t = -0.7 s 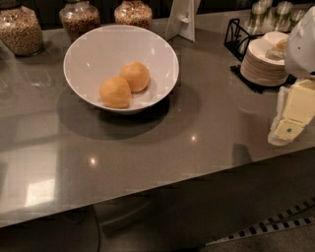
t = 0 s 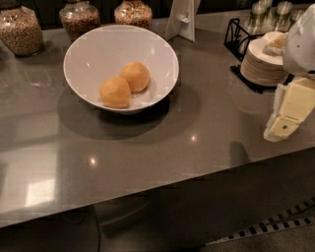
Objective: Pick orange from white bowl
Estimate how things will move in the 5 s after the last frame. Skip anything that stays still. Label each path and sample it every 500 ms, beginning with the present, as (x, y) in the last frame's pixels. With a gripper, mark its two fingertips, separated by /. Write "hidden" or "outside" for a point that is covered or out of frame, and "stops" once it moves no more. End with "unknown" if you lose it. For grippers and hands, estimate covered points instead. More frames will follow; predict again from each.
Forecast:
robot gripper: (268, 137)/(264, 51) (241, 113)/(234, 30) (214, 88)/(204, 9) (204, 83)/(191, 6) (194, 77)/(178, 2) (180, 71)/(158, 1) (160, 65)/(123, 4) (154, 68)/(120, 21) (149, 71)/(116, 38) (144, 76)/(114, 52) (150, 84)/(114, 57)

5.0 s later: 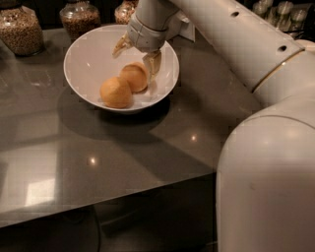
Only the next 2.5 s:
robot gripper: (150, 84)/(114, 57) (150, 90)/(116, 61) (149, 91)/(117, 63) (148, 90)/(118, 66) (147, 89)/(119, 67) (150, 90)/(124, 67)

